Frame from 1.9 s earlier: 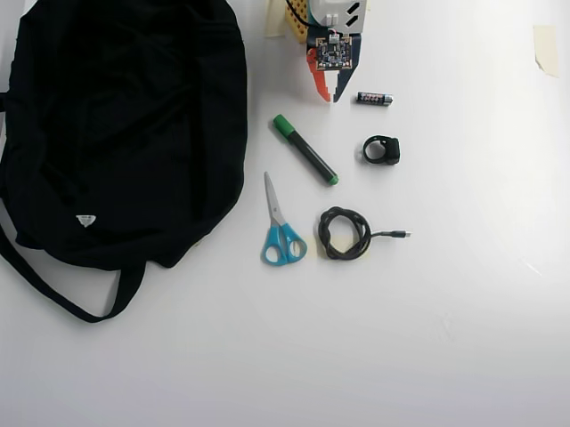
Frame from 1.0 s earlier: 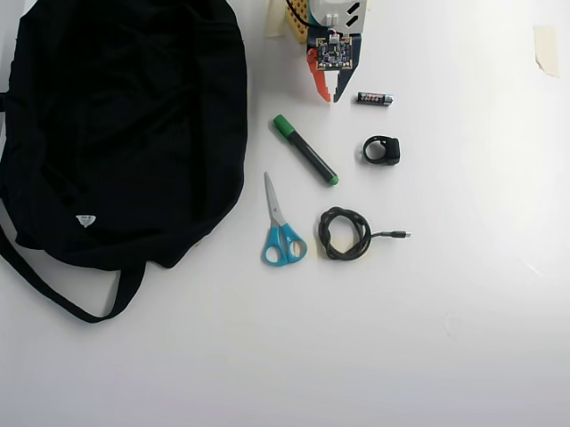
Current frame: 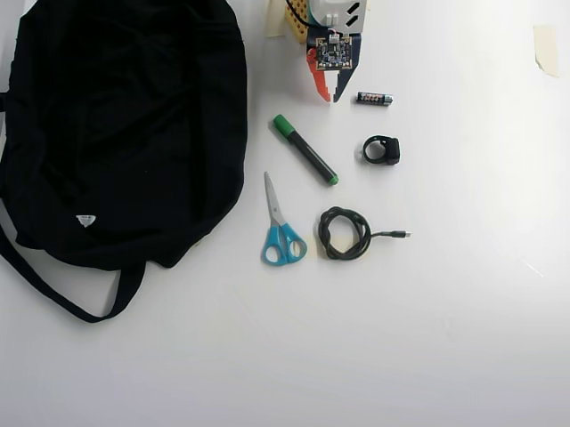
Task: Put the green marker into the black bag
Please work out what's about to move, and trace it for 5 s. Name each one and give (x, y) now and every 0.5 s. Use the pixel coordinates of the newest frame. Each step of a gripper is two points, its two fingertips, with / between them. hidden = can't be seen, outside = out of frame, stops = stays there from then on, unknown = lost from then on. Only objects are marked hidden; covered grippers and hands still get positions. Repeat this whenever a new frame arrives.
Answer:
gripper: (339, 106)/(339, 106) (349, 129)/(340, 132) (365, 163)/(348, 166) (369, 191)/(349, 192) (383, 234)/(361, 234) (390, 236)/(368, 238) (373, 180)/(357, 188) (371, 150)/(355, 160) (372, 143)/(358, 154) (353, 133)/(343, 146) (335, 133)/(321, 152)

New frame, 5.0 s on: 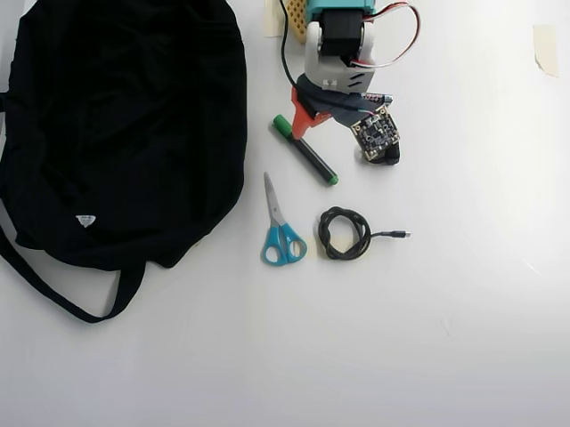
green marker: (305, 149) (305, 149) (305, 149) (307, 148) (308, 147) (309, 146) (315, 148) (322, 148) (326, 143) (332, 137) (314, 136)
gripper: (335, 133)/(321, 152) (331, 141)/(317, 160) (329, 144)/(315, 162) (325, 150)/(311, 168) (325, 151)/(315, 163) (325, 151)/(322, 155) (330, 153)/(327, 157) (334, 151)/(330, 156) (338, 147)/(333, 151) (340, 141)/(334, 144) (345, 141)/(339, 144)

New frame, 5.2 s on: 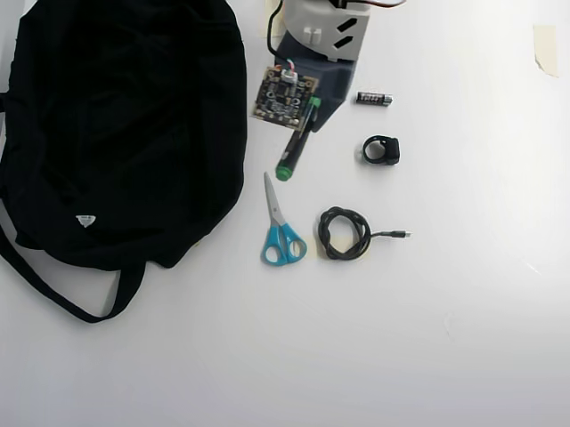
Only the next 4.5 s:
green marker: (300, 137) (194, 87) (122, 47) (136, 93) stops
gripper: (320, 143)/(314, 145) (232, 121)/(226, 120) (150, 106)/(145, 103) (152, 117)/(123, 101) (336, 109)/(335, 109) (349, 100)/(349, 100) (341, 108)/(341, 108) (337, 109)/(337, 109) stops

